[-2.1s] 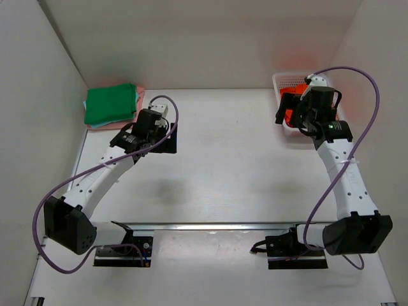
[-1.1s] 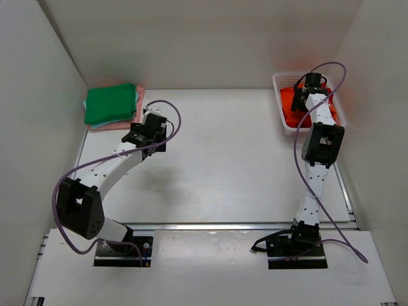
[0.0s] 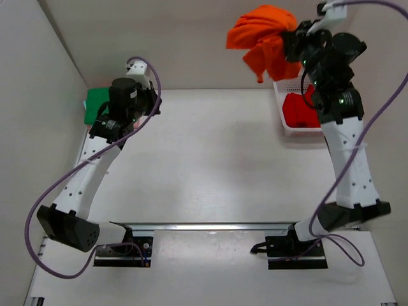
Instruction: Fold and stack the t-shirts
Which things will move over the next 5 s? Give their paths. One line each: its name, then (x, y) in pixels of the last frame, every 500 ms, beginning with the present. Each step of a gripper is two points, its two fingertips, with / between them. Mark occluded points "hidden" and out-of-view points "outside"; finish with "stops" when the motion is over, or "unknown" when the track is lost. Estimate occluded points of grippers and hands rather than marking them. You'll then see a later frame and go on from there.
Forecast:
orange t-shirt: (265, 41) (223, 156) (222, 159) (223, 159) (209, 126) (191, 84) (214, 130) (236, 157) (236, 157) (236, 156) (235, 139)
robot's left gripper: (161, 96)/(162, 96) (165, 119)/(177, 120) (189, 162)/(200, 161) (196, 162)/(197, 162) (177, 115)/(177, 115) (155, 45)/(156, 45) (153, 98)/(160, 96) (189, 163)/(198, 163) (180, 198)/(192, 196) (191, 187)/(192, 187) (170, 99)/(170, 99)
robot's right gripper: (285, 34)/(285, 34) (227, 135)/(240, 132) (241, 161)/(251, 160) (247, 154)/(253, 154) (248, 97)/(248, 97) (260, 53)/(260, 53) (265, 88)/(266, 88) (261, 126)/(268, 126) (260, 163)/(268, 163) (255, 168)/(255, 168) (266, 102)/(266, 102)

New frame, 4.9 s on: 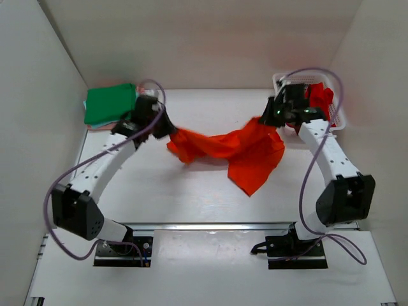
orange t-shirt: (237, 148) (227, 105) (229, 147) (209, 158) (207, 148) (207, 147) (207, 147) (207, 147) (207, 148) (206, 147) (206, 143)
robot's left gripper: (177, 127)/(177, 127) (127, 58)/(127, 58) (125, 91)/(125, 91) (151, 111)/(155, 109) (138, 146)/(146, 140) (134, 176)/(145, 169) (132, 183)/(140, 179) (137, 181)/(137, 181) (140, 188)/(140, 188) (138, 179)/(138, 179) (137, 162)/(137, 162)
robot's right gripper: (259, 122)/(259, 122) (325, 76)/(325, 76) (340, 73)/(340, 73) (257, 80)/(259, 80) (259, 104)/(266, 105) (256, 172)/(258, 172) (245, 210)/(254, 210) (250, 215)/(250, 215) (251, 205)/(251, 205) (258, 192)/(258, 192) (256, 161)/(256, 161)

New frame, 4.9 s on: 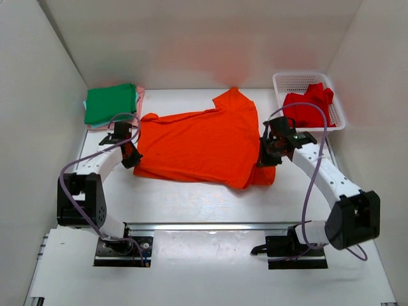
orange t-shirt: (206, 143) (206, 139) (205, 138) (204, 137) (204, 136) (204, 136) (203, 140) (202, 159) stops
robot's left gripper: (137, 164)/(137, 164) (137, 156)/(137, 156) (137, 156)/(137, 156) (134, 155)/(134, 155) (135, 150)/(139, 147) (141, 153)/(145, 150) (146, 163)/(151, 162) (148, 185)/(154, 183) (138, 154)/(147, 150) (135, 140)/(142, 135) (138, 145)/(145, 139)
robot's right gripper: (257, 165)/(257, 165) (258, 141)/(258, 141) (256, 131)/(256, 131) (253, 126)/(253, 126) (249, 118)/(253, 118) (252, 148)/(255, 147) (249, 167)/(251, 167) (255, 178)/(258, 179) (244, 125)/(249, 125) (242, 115)/(245, 116) (238, 110)/(243, 111)

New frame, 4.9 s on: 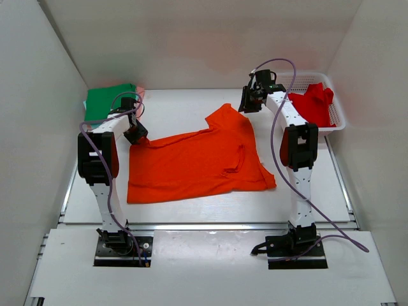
robot's left gripper: (138, 144)/(145, 138) (140, 141)/(147, 135) (143, 135)/(150, 129) (143, 131)/(151, 124) (143, 138)/(151, 131) (149, 139)/(149, 139) (145, 131)/(145, 131) (144, 140)/(144, 140) (139, 146)/(139, 146) (136, 137)/(141, 133) (141, 139)/(146, 135)
robot's right gripper: (240, 112)/(243, 112) (233, 112)/(240, 113) (233, 114)/(241, 115) (234, 111)/(243, 112) (237, 113)/(245, 115) (237, 117)/(237, 117) (235, 113)/(235, 113) (241, 107)/(241, 107) (246, 125)/(246, 125) (242, 131)/(242, 131) (242, 130)/(242, 130)

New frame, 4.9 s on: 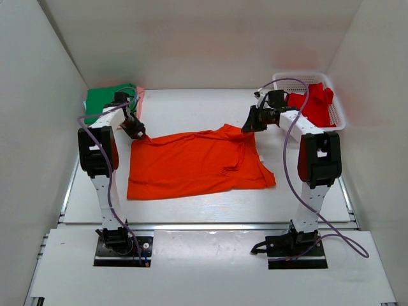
orange t-shirt: (199, 163) (199, 163) (199, 163) (199, 164) (199, 168) (200, 170) (201, 172) (201, 174) (201, 174) (199, 171) (194, 160)
robot's left gripper: (140, 139)/(145, 135) (142, 138)/(147, 134) (144, 135)/(144, 135) (138, 142)/(138, 142) (133, 151)/(133, 151) (133, 161)/(133, 161) (133, 168)/(133, 168) (132, 173)/(133, 172) (136, 152)/(139, 150) (155, 170)/(155, 170) (175, 190)/(175, 190)
robot's right gripper: (242, 131)/(242, 131) (241, 130)/(241, 130) (242, 131)/(242, 131) (247, 133)/(247, 133) (252, 144)/(252, 144) (257, 150)/(257, 150) (260, 161)/(260, 161) (259, 170)/(259, 170) (260, 163)/(265, 163) (248, 176)/(248, 176) (224, 112)/(224, 112)

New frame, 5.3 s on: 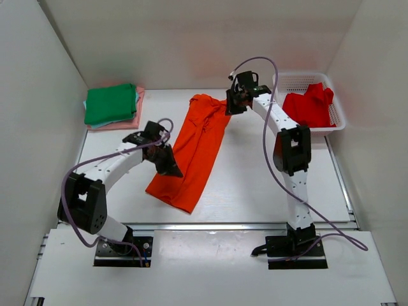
orange t-shirt: (193, 154) (193, 154) (196, 156) (198, 162) (198, 162) (198, 162) (198, 162) (198, 160) (199, 150) (199, 143) (201, 139)
robot's left gripper: (182, 174)/(182, 174) (160, 183)/(160, 183) (164, 199)/(164, 198) (180, 209)/(180, 209) (166, 206)/(170, 204) (154, 213)/(162, 210) (163, 209)/(167, 207) (168, 202)/(168, 202) (172, 173)/(172, 173) (174, 147)/(174, 147) (173, 136)/(176, 133)
robot's right gripper: (225, 115)/(226, 115) (193, 173)/(193, 173) (206, 196)/(206, 196) (230, 191)/(230, 191) (226, 215)/(228, 215) (213, 217)/(221, 219) (215, 219)/(216, 220) (215, 208)/(215, 208) (214, 179)/(214, 179) (222, 151)/(222, 151) (221, 135)/(223, 136)

